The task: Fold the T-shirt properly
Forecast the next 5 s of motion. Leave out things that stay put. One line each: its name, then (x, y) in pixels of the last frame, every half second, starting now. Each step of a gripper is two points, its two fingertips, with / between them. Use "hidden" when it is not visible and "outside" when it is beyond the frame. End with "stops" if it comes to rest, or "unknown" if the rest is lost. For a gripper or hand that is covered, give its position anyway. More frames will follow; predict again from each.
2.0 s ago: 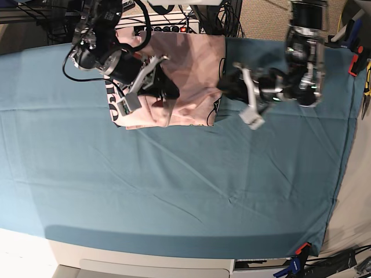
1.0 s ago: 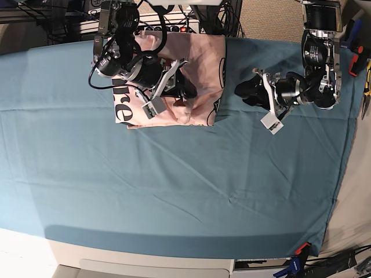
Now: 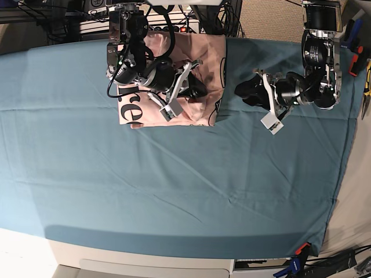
robot's right gripper: (205, 86)/(204, 87) (203, 91)/(201, 92) (238, 68)/(230, 79) (218, 81)/(207, 90) (191, 106)/(177, 113) (163, 110)/(147, 114) (152, 114)/(136, 116) (154, 125)/(137, 128) (141, 91)/(134, 93) (133, 84)/(133, 84) (148, 80)/(147, 80)

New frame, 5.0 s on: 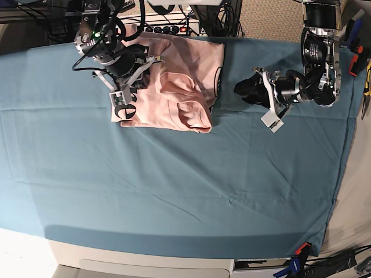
robot's right gripper: (148, 80)/(147, 80) (176, 70)/(176, 70) (219, 44)/(219, 44) (157, 92)/(156, 92) (168, 80)/(168, 80) (223, 52)/(223, 52) (197, 78)/(179, 93) (91, 109)/(70, 109) (107, 110)/(94, 109) (112, 112)/(99, 112) (129, 116)/(117, 117)

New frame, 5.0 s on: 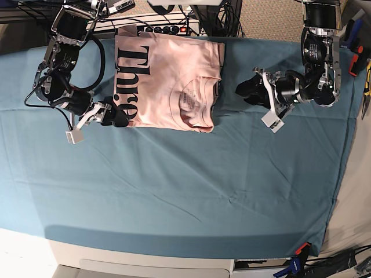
pink T-shirt with black lettering: (167, 81) (167, 81) (167, 81) (167, 81) (167, 81) (167, 81) (167, 81) (168, 79) (180, 82) (191, 94) (197, 104)
robot's left gripper: (246, 102)/(239, 95) (246, 102)/(239, 95) (248, 100)/(241, 93) (257, 73)/(247, 64) (234, 61)/(224, 51) (223, 61)/(211, 48) (221, 61)/(209, 48) (218, 58)/(217, 56) (227, 84)/(226, 83) (239, 120)/(237, 119) (243, 143)/(241, 141)
robot's right gripper: (129, 116)/(117, 117) (129, 114)/(119, 115) (125, 114)/(124, 114) (125, 114)/(124, 114) (125, 113)/(123, 114) (125, 113)/(123, 114) (125, 113)/(123, 114) (127, 105)/(125, 106) (141, 83)/(139, 84) (150, 73)/(147, 74) (159, 76)/(157, 77)

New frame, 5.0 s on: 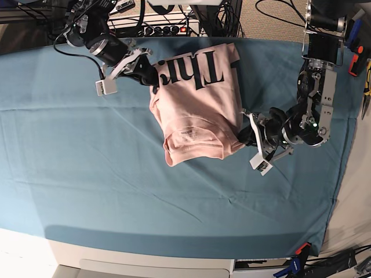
robot's left gripper: (243, 143)/(241, 141) (240, 143)/(238, 142) (239, 145)/(237, 143) (240, 146)/(238, 145) (242, 148)/(240, 147) (250, 152)/(239, 144) (252, 152)/(241, 144) (252, 152)/(241, 144) (252, 152)/(241, 144) (248, 141)/(242, 137) (227, 113)/(227, 113)
robot's right gripper: (159, 76)/(157, 77) (143, 77)/(141, 77) (161, 74)/(159, 74) (165, 70)/(162, 71) (175, 68)/(172, 68) (167, 69)/(158, 72) (162, 80)/(153, 83) (172, 60)/(163, 63) (168, 63)/(158, 67) (159, 84)/(149, 89) (156, 73)/(147, 77)

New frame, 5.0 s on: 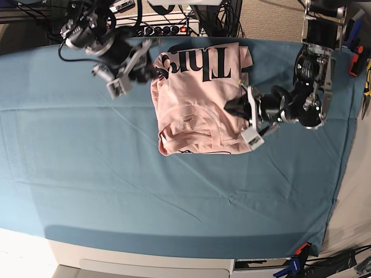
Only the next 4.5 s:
robot's left gripper: (227, 113)/(227, 113) (216, 86)/(216, 86) (210, 73)/(209, 72) (210, 71)/(210, 71) (236, 84)/(235, 83) (289, 52)/(289, 52) (296, 13)/(295, 13) outside outside (251, 10)/(251, 10)
robot's right gripper: (156, 73)/(147, 77) (148, 68)/(147, 68) (153, 64)/(153, 64) (131, 59)/(131, 59) (110, 63)/(109, 63) (104, 23)/(103, 23) (96, 5)/(96, 5) outside (110, 15)/(109, 15) (132, 8)/(132, 8)

